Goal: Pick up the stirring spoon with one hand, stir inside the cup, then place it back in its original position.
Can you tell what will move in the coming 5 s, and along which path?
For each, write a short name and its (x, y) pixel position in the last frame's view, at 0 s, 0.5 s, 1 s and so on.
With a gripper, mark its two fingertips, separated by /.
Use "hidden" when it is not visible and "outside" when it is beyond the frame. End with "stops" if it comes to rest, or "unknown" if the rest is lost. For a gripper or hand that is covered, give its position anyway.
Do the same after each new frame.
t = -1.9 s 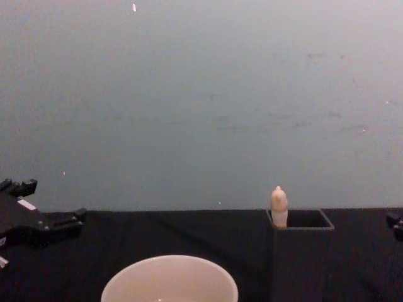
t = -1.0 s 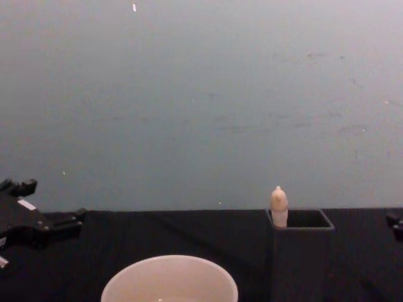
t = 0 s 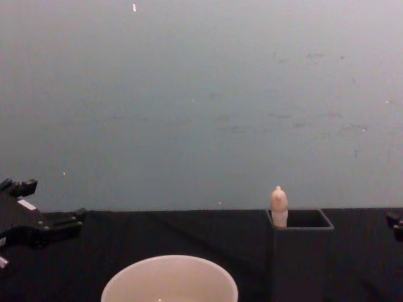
spoon with beige handle: (282, 250) (282, 250) (282, 250) (282, 250) (282, 250) (282, 250) (282, 250) (282, 250) (282, 250) (282, 249) (285, 237)
robot's right gripper: (394, 219)/outside (390, 203)/outside (364, 200)/(402, 174) (330, 235)/(366, 203) (286, 239)/(325, 208) (259, 225)/(300, 196) (250, 224)/(292, 195) (251, 225)/(294, 196) (253, 224)/(292, 197) (262, 217)/(283, 203) (270, 213)/(279, 206)

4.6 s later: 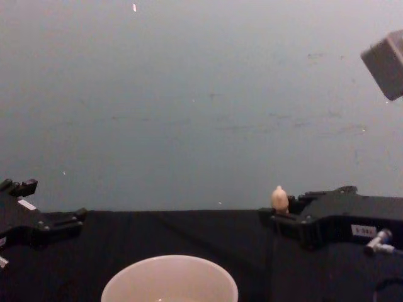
spoon with beige handle: (282, 249) (286, 234) (290, 219) (294, 202) (298, 174) (300, 140) (275, 117) (238, 144) (205, 198) (191, 245) (187, 262)
robot's right gripper: (264, 216)/(281, 204) (270, 213)/(279, 207) (273, 202)/(282, 197) (284, 163)/(294, 158) (291, 136)/(301, 133) (297, 102)/(306, 100) (278, 70)/(289, 69) (229, 86)/(240, 84) (200, 155)/(211, 151) (185, 202)/(196, 197) (178, 218)/(189, 211)

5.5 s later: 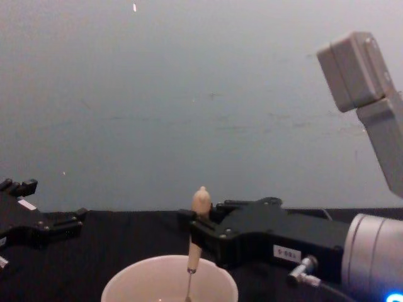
spoon with beige handle: (194, 258) (212, 255) (195, 259) (179, 263) (181, 254) (200, 250) (201, 256) (179, 264) (169, 251) (190, 246) (202, 254)
robot's right gripper: (185, 217)/(195, 211) (204, 214)/(214, 207) (191, 226)/(202, 219) (164, 229)/(176, 221) (170, 211)/(182, 205) (192, 211)/(202, 205) (196, 212)/(207, 206) (170, 221)/(182, 214) (159, 211)/(170, 205) (180, 207)/(190, 201) (194, 212)/(205, 206)

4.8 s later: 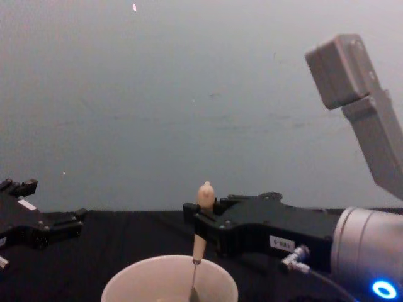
spoon with beige handle: (199, 249) (207, 261) (185, 267) (174, 264) (180, 249) (194, 223) (223, 158) (277, 113) (314, 126) (319, 159) (316, 182)
robot's right gripper: (190, 210)/(201, 205) (199, 216)/(210, 210) (179, 226)/(191, 219) (158, 223)/(170, 216) (171, 209)/(182, 203) (182, 197)/(193, 192) (216, 111)/(227, 108) (282, 59)/(293, 57) (321, 79)/(331, 77) (317, 117)/(327, 114) (313, 139)/(324, 136)

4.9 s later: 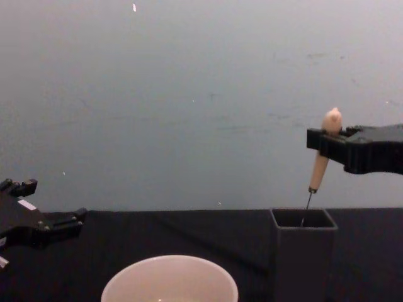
spoon with beige handle: (317, 177) (312, 198) (308, 216) (306, 225) (297, 244) (289, 251) stops
robot's right gripper: (314, 136)/(324, 133) (309, 152)/(321, 149) (301, 177)/(312, 174) (301, 180)/(312, 176) (287, 181)/(320, 172) (278, 185)/(331, 170) (284, 142)/(339, 133) (343, 148)/(397, 139) (347, 206)/(398, 193) (345, 224)/(395, 209) (345, 223)/(395, 208)

